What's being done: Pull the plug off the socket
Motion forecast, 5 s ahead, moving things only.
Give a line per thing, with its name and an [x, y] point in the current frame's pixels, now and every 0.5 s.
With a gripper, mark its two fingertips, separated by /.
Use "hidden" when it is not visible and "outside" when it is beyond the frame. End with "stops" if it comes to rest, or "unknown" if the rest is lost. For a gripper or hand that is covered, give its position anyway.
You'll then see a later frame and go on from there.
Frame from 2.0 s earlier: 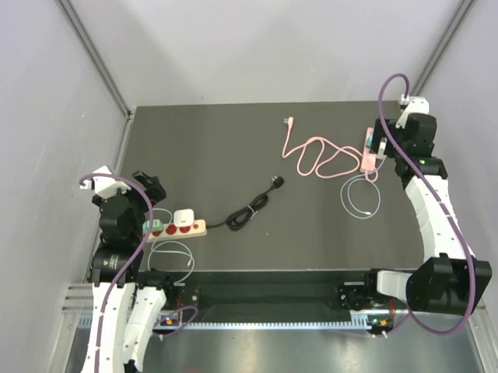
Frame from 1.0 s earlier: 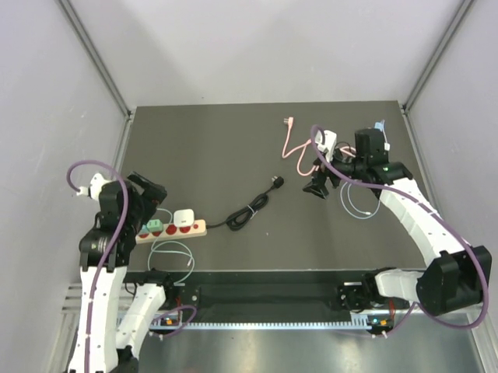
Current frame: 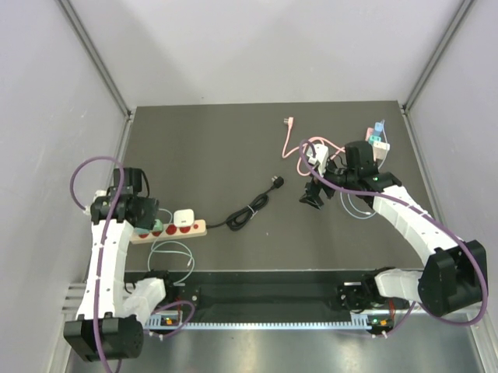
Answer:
beige power strip with red sockets: [168, 232] [168, 232] [168, 232] [168, 232] [176, 213] [187, 197] [195, 191] [196, 192] [193, 190] [194, 187] [197, 182]
small green plug: [155, 226] hidden [155, 226] [155, 226] [162, 209] [173, 193] [180, 188] [181, 189] [179, 188] [181, 184] [184, 181]
teal charger plug with cable: [142, 228] hidden hidden hidden hidden [168, 177] [170, 179] [171, 180] [168, 179] [169, 176] [172, 172]
white square adapter plug: [184, 218] [184, 218] [184, 218] [184, 218] [191, 207] [200, 197] [206, 193] [208, 193] [205, 191] [207, 188] [212, 183]
robot's left gripper: [153, 221]/[155, 211] [157, 238]/[159, 228] [154, 236]/[154, 218] [155, 232]/[155, 218] [158, 219]/[159, 212] [173, 189]/[175, 183] [182, 191]/[183, 184] [183, 190]/[184, 184] [178, 195]/[179, 187] [184, 186]/[185, 180] [181, 183]/[183, 176]
robot's right gripper: [299, 199]/[309, 176] [300, 198]/[310, 175] [300, 198]/[310, 175] [300, 199]/[310, 175] [298, 199]/[307, 176] [249, 209]/[252, 193] [215, 212]/[227, 202] [215, 213]/[223, 209] [216, 211]/[220, 209] [220, 205]/[224, 203] [220, 201]/[224, 198]

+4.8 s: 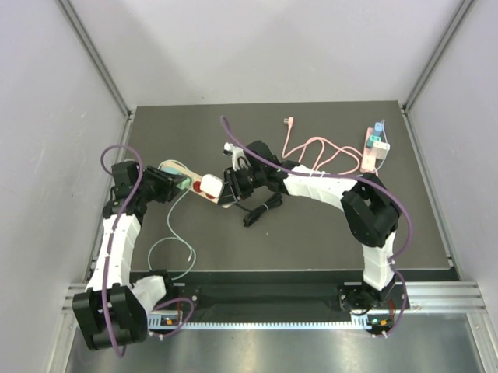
beige power strip with red sockets: [197, 183] [197, 178] [203, 175] [239, 165] [241, 164] [238, 171] [234, 175] [231, 176] [230, 174] [230, 176] [228, 178]
small green plug: [184, 182] [185, 178] [181, 178] [173, 185] [173, 188] [168, 178] [163, 164] [161, 160] hidden hidden hidden
teal charger plug with cable: [172, 173] [172, 169] [180, 164] [219, 149] [223, 147] [220, 154] [214, 159] [210, 160] [206, 161] [204, 166] [202, 170]
white square adapter plug: [211, 185] [214, 181] [219, 176] [242, 166] [245, 166] [247, 172] [244, 174] [242, 175] [242, 174] [243, 177] [241, 179]
robot's left gripper: [182, 184]/[184, 178] [186, 179]/[187, 173] [179, 179]/[182, 172] [172, 188]/[175, 181] [171, 191]/[175, 184] [168, 181]/[171, 175] [163, 166]/[165, 160] [158, 163]/[162, 145] [162, 167]/[169, 147] [197, 179]/[203, 159] [199, 178]/[205, 161]
robot's right gripper: [221, 202]/[225, 200] [224, 197]/[228, 195] [222, 195]/[227, 193] [252, 183]/[257, 183] [250, 186]/[255, 186] [251, 190]/[256, 190] [250, 193]/[254, 194] [248, 194]/[252, 194] [249, 189]/[252, 188] [253, 192]/[256, 190] [250, 197]/[253, 194]

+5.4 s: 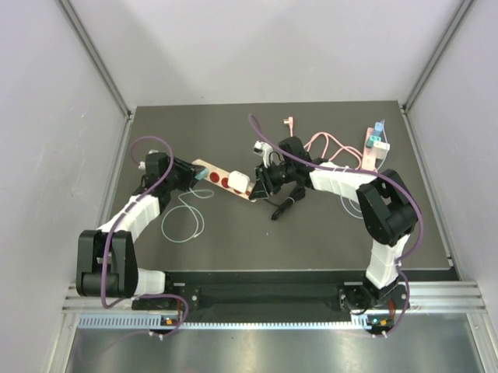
beige power strip with red sockets: [226, 180] [226, 182] [229, 183] [234, 184] [235, 184] [236, 184] [235, 180] [233, 176] stops
teal charger plug with cable: [200, 173] [202, 173] [206, 172] [211, 172] [213, 172] [215, 172] [213, 169] [210, 165] [209, 165] stops
white square adapter plug: [238, 181] [239, 187] [242, 194] [246, 197] [248, 198] [250, 199] [249, 195] [248, 191] stops
robot's left gripper: [201, 175]/[203, 168] [200, 175]/[204, 169] [207, 172]/[211, 167] [212, 171]/[216, 166] [213, 169]/[217, 164] [214, 164]/[220, 159] [212, 172]/[216, 166] [211, 161]/[217, 155] [205, 162]/[210, 157] [210, 169]/[214, 163] [206, 169]/[212, 162]
robot's right gripper: [249, 198]/[252, 195] [245, 203]/[253, 190] [236, 185]/[242, 172] [220, 197]/[232, 184] [222, 193]/[228, 188] [224, 185]/[231, 181] [223, 191]/[228, 187] [220, 178]/[225, 175] [218, 179]/[222, 175] [221, 185]/[226, 181] [219, 184]/[224, 180]

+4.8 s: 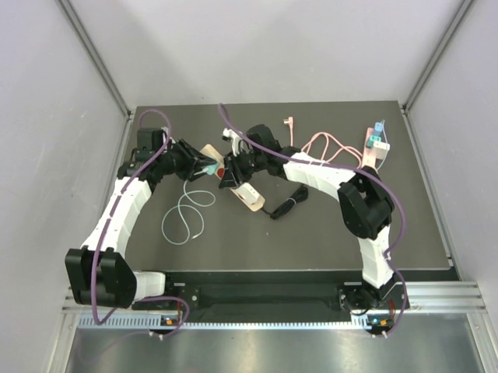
beige power strip with red sockets: [233, 178] [228, 174] [236, 175] [260, 169] [254, 174] [251, 174] [251, 173] [251, 173] [253, 171] [257, 169] [258, 167]
teal charger plug with cable: [209, 169] [205, 166] [205, 174] [195, 189] [170, 192] [157, 184] [157, 176] [156, 176] hidden hidden [156, 176]
white square adapter plug: [248, 194] [244, 190] [250, 192] [265, 185] [263, 190] [264, 190] [264, 189] stops
robot's left gripper: [212, 169]/[215, 162] [205, 167]/[211, 162] [206, 171]/[211, 166] [198, 193]/[204, 188] [172, 199]/[177, 193] [157, 187]/[159, 180] [154, 180]/[158, 168] [138, 169]/[147, 150] [134, 164]/[146, 146] [215, 171]/[227, 158] [249, 183]/[269, 175]
robot's right gripper: [222, 184]/[226, 181] [217, 181]/[222, 177] [219, 184]/[223, 180] [250, 173]/[255, 171] [242, 180]/[246, 178] [239, 179]/[242, 177] [238, 178]/[241, 176] [238, 178]/[242, 175] [239, 176]/[242, 174] [245, 172]/[250, 170] [246, 170]/[252, 169]

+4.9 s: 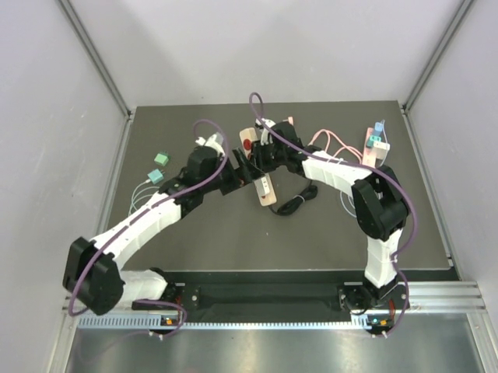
beige power strip with red sockets: [258, 167] [258, 168] [257, 172] [254, 175] [254, 176] [251, 176] [256, 175] [260, 173] stops
white square adapter plug: [262, 186] [260, 188] [255, 193] [254, 195] [253, 198] [244, 201] [215, 199] [186, 197] [166, 188] stops
robot's left gripper: [244, 183]/[262, 174] [255, 185]/[275, 180] [252, 187]/[257, 187] [244, 193]/[257, 190] [253, 194]/[257, 193] [246, 197]/[249, 195] [216, 196]/[220, 195] [174, 197]/[177, 194] [164, 187]/[165, 183] [152, 190]/[159, 178] [157, 181]/[169, 165]
robot's right gripper: [246, 170]/[252, 168] [247, 170]/[252, 169] [245, 174]/[251, 173] [241, 178]/[246, 176] [244, 178]/[249, 176] [240, 178]/[245, 177] [260, 166]/[266, 164] [249, 173]/[254, 170] [248, 177]/[252, 175] [248, 176]/[252, 174] [244, 172]/[248, 171]

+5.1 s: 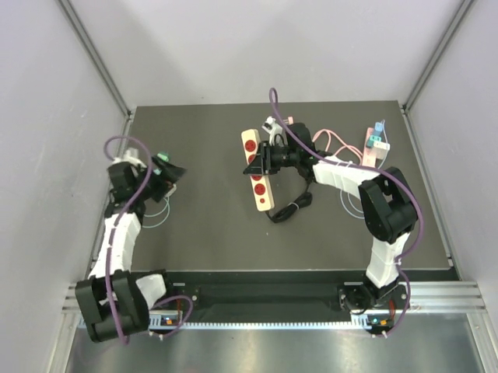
beige power strip with red sockets: [258, 170] [260, 175] [260, 175] [256, 174] [224, 166] [194, 136] [189, 130] stops
robot's left gripper: [173, 185]/[186, 170] [240, 186]/[259, 180] [248, 189]/[269, 187] [253, 188]/[265, 187] [220, 183]/[231, 178] [203, 142]/[209, 132] [199, 130]/[199, 119] [201, 137]/[201, 125] [203, 141]/[204, 122] [199, 143]/[202, 122] [181, 147]/[195, 131]
robot's right gripper: [244, 172]/[248, 171] [246, 175]/[251, 176] [246, 174]/[250, 176] [245, 172]/[251, 175] [250, 161]/[263, 161] [289, 131]/[302, 131] [297, 128]/[310, 130] [301, 128]/[314, 129] [302, 128]/[315, 130] [319, 123]/[335, 120] [371, 128]/[395, 129]

